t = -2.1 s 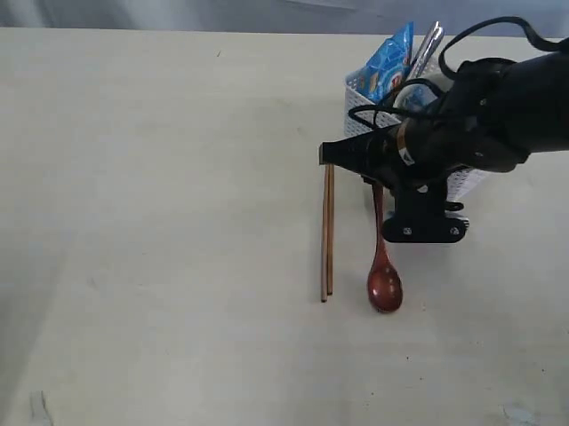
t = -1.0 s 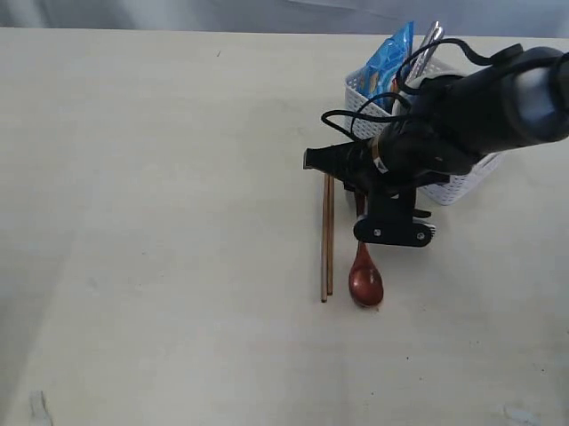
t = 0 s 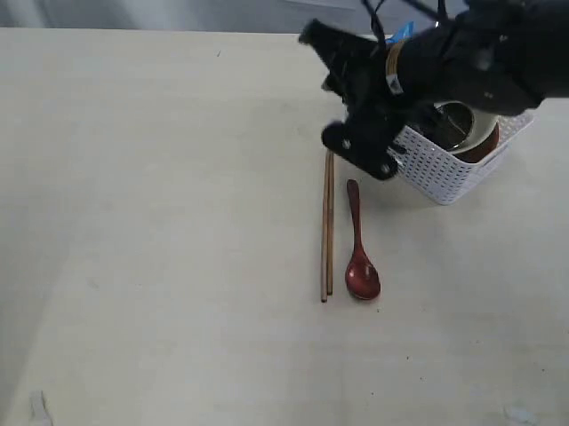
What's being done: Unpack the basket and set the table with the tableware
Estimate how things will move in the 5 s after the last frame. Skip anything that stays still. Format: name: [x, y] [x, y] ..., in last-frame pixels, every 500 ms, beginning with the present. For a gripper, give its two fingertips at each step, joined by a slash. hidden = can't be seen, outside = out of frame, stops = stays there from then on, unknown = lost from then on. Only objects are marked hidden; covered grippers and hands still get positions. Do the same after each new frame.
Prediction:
steel cup: [437, 116] [437, 116] [437, 116] [437, 118] [435, 119] [432, 109] [393, 13] [246, 51] [216, 99] [216, 127] [212, 128]
robot's right gripper: [350, 102]/[328, 88] [409, 16]/outside [440, 104]/[447, 44] [456, 122]/[467, 68] [435, 109]/[438, 96] [440, 93]/[441, 88] outside [258, 37]/[261, 34] [224, 85]/[227, 83] [228, 117]/[231, 114] [210, 126]/[230, 110]

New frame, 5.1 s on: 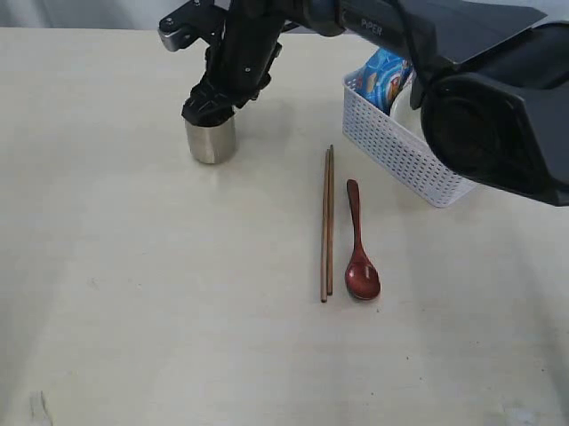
white ceramic bowl: [443, 117] [443, 117] [443, 117] [443, 117] [443, 117] [443, 117] [450, 79] [453, 40] [358, 129] [289, 200] [287, 209]
robot's right gripper: [205, 127]/[232, 104] [187, 24]/outside outside [492, 64]/[541, 59] [461, 98]/[505, 97] [469, 110]/[489, 109] [479, 103]/[483, 103] [494, 20]/[498, 20] [335, 98]/[338, 97] [321, 186]/[324, 185] [322, 196]/[326, 195]

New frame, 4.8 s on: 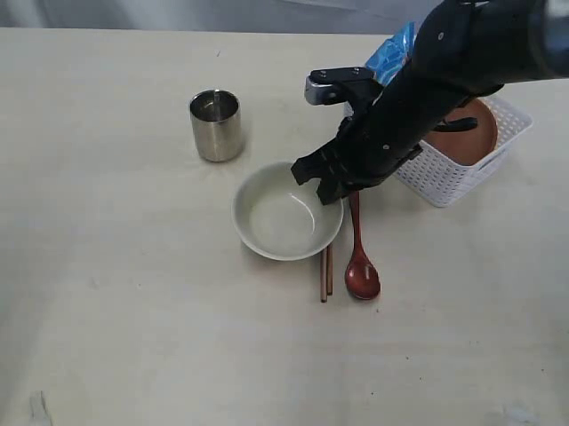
steel fork: hidden hidden hidden [413, 79] [411, 79] [411, 79] [411, 79] [412, 80] [418, 81] [424, 82] [430, 84]
robot's right gripper: [322, 197]/[326, 196] [322, 194]/[325, 193] [304, 195]/[336, 187] [366, 30]/[407, 25] [420, 60]/[450, 74] [422, 70]/[446, 82] [412, 66]/[435, 78] [409, 74]/[432, 85] [414, 78]/[437, 89] [415, 77]/[436, 88] [426, 82]/[427, 83]

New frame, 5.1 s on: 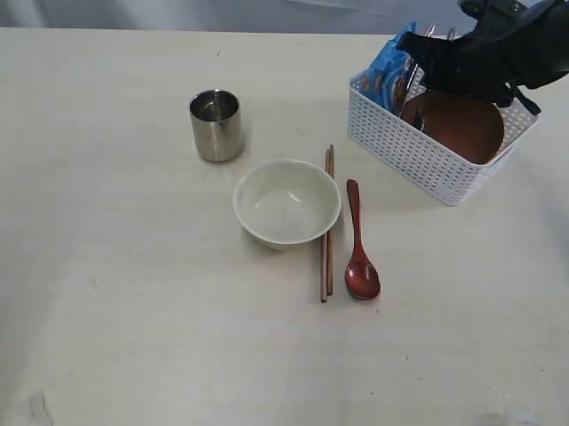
steel fork: [431, 84] [439, 41] [427, 6] [357, 5] [322, 37] [271, 104] [252, 137] [250, 139] [249, 140] [249, 140] [252, 132]
robot's left gripper: outside outside outside outside outside outside outside outside [48, 33]/[75, 29] [133, 16]/[170, 28] [170, 15]/[173, 16]
robot's right gripper: [426, 82]/[427, 83] [440, 29]/[441, 29] outside outside [295, 13]/[296, 13] [243, 94]/[243, 93] [224, 130]/[224, 129] [224, 129]/[224, 128] [224, 130]/[224, 129] [221, 131]/[222, 130] [222, 124]/[222, 124]

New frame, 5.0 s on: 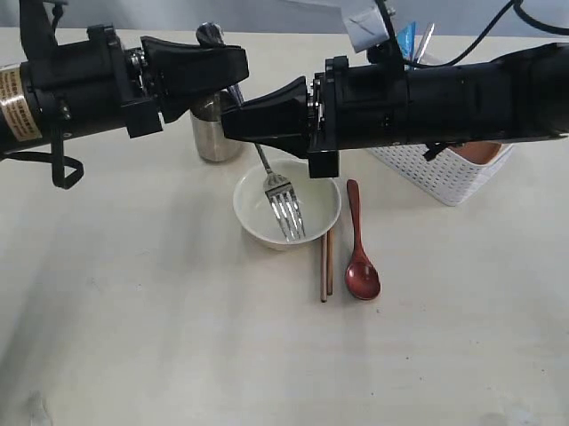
steel fork: [252, 132] [252, 131] [248, 130] [179, 202] [176, 248] [190, 263] [201, 258] [201, 261] [202, 263] stops
robot's left gripper: [170, 15]/[173, 16] [171, 14]/[172, 15] [169, 16]/[170, 16] [131, 89]/[131, 88] [145, 159]/[145, 159] [154, 164]/[155, 164] [174, 159]/[175, 159] [167, 165]/[172, 162] [161, 169]/[167, 164] [155, 161]/[160, 157] [128, 124]/[135, 123]
robot's right gripper: [222, 124]/[222, 124] [222, 125]/[223, 123] [215, 138]/[227, 116] [300, 64]/[313, 57] [329, 12]/[343, 9] [329, 11]/[343, 8] [328, 15]/[342, 12] [328, 15]/[342, 12] [328, 15]/[342, 13] [329, 17]/[344, 16] [407, 47]/[439, 50]

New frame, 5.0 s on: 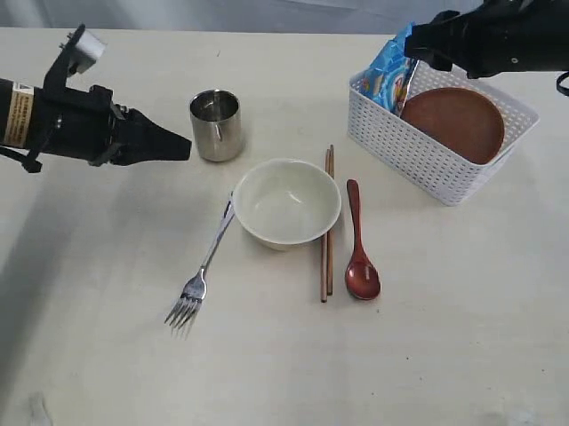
steel table knife: [412, 78] [412, 78] [413, 78] [412, 78] [411, 77] [409, 75] [409, 63] [417, 36] [426, 13] [327, 82] [318, 99]
robot's left gripper: [128, 124]/[135, 123] [143, 115]/[152, 117] [141, 114]/[151, 117] [148, 115]/[157, 118] [151, 116]/[160, 118] [151, 116]/[160, 118] [151, 116]/[160, 118] [151, 111]/[161, 113] [144, 96]/[177, 98] [169, 11]/[191, 13] [163, 24]/[187, 25]
robot's right gripper: [407, 47]/[439, 50] [397, 75]/[420, 84] [404, 73]/[429, 84] [394, 78]/[415, 85] [397, 80]/[418, 87] [405, 82]/[408, 83] [407, 64]/[410, 65] [415, 30]/[418, 31] [423, 1]/[427, 2] [325, 66]/[327, 64] [304, 100]/[306, 98]

